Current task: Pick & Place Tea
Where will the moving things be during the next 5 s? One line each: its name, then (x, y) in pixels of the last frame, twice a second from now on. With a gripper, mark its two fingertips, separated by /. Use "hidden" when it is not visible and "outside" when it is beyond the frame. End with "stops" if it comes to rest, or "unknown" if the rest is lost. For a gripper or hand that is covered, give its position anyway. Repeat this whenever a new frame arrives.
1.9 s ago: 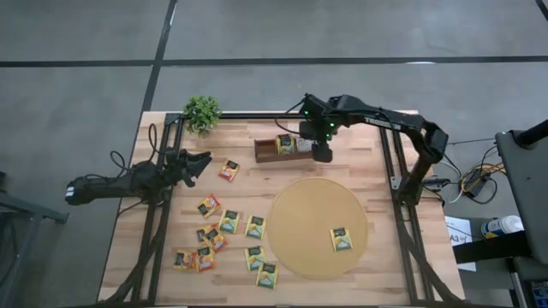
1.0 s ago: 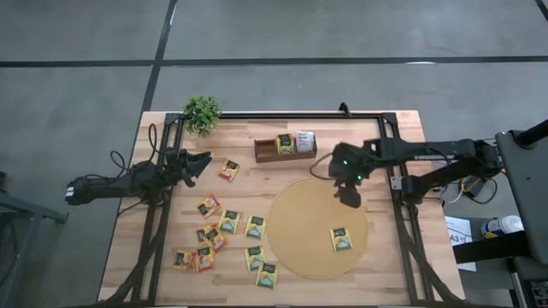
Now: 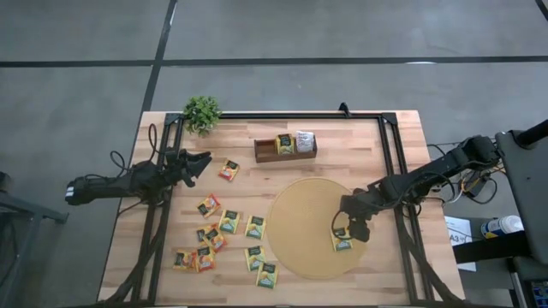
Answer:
yellow-green tea bag: (341, 239) (341, 239) (338, 238) (335, 237) (333, 236) (332, 236) (331, 236) (330, 236) (330, 236) (331, 233) (331, 222)
round tan placemat: (318, 228) (318, 228) (314, 227) (311, 227) (308, 227) (307, 227) (306, 227) (306, 227) (306, 227) (307, 226) (309, 223)
robot's right gripper: (347, 229)/(348, 219) (346, 230)/(347, 221) (344, 234)/(345, 225) (339, 226)/(341, 219) (337, 226)/(338, 219) (337, 233)/(338, 223) (337, 231)/(339, 222) (335, 231)/(336, 222) (334, 232)/(335, 222) (337, 225)/(338, 221) (336, 217)/(336, 217)

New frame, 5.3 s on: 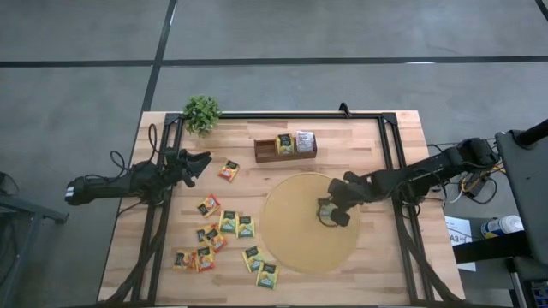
yellow-green tea bag: (328, 210) (314, 155) (299, 135) (293, 138) (287, 141) stops
robot's right gripper: (331, 201)/(331, 201) (321, 153)/(321, 153) (307, 133)/(307, 133) (293, 139)/(293, 139) (291, 142)/(291, 142) (293, 143)/(293, 143) (294, 148)/(296, 139) (292, 152)/(294, 143) (286, 192)/(287, 182) (281, 234)/(281, 224) (279, 262)/(279, 251)

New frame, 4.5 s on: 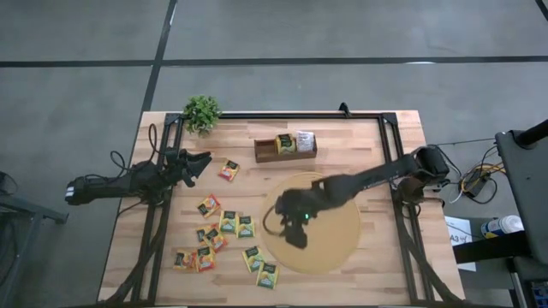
robot's right gripper: (281, 234)/(281, 224) (279, 262)/(279, 251) (280, 274)/(278, 263) (272, 264)/(273, 254) (273, 268)/(275, 258) (276, 269)/(277, 258) (273, 273)/(274, 262) (274, 273)/(274, 262) (276, 271)/(276, 260) (277, 272)/(277, 262) (275, 273)/(275, 264)

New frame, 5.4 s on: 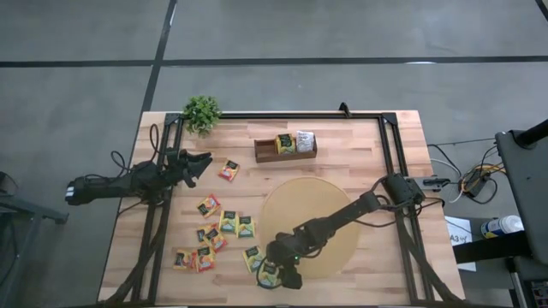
yellow-green tea bag: (269, 275) (271, 278) (272, 281) (267, 279) (256, 259) (258, 219) (262, 188) (265, 181) stops
robot's right gripper: (277, 278)/(276, 267) (280, 271)/(280, 267) (279, 268)/(279, 268) (273, 266)/(273, 266) (267, 252)/(267, 252) (256, 216)/(256, 216) (269, 171)/(269, 171) (279, 155)/(279, 155) (271, 162)/(271, 162) (272, 178)/(272, 169) (267, 191)/(265, 179)

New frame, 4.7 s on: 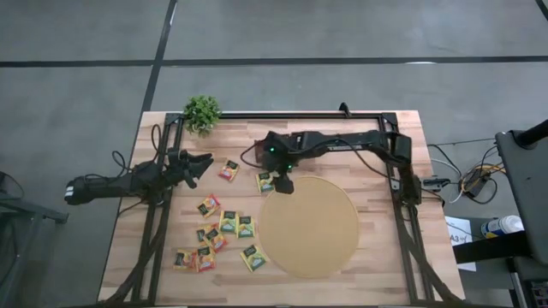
robot's right gripper: (270, 184)/(269, 173) (267, 185)/(265, 173) (268, 193)/(266, 182) (269, 189)/(268, 180) (268, 185)/(268, 184) (264, 164)/(264, 164) (282, 144)/(282, 144) (286, 148)/(286, 148) (286, 145)/(287, 145) (286, 150)/(287, 144) (284, 156)/(286, 146)

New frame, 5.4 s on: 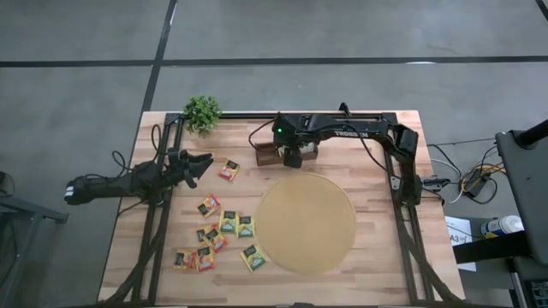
yellow-green tea bag: (283, 148) hidden hidden hidden hidden hidden hidden (291, 139) stops
robot's right gripper: (287, 149)/(288, 139) (290, 154)/(291, 144) (292, 150)/(294, 141) (288, 147)/(289, 137) (289, 149)/(290, 139) (285, 147)/(287, 138) (271, 164)/(271, 156) (271, 201)/(268, 193) (265, 221)/(261, 212) (261, 236)/(258, 226) (258, 244)/(256, 235)

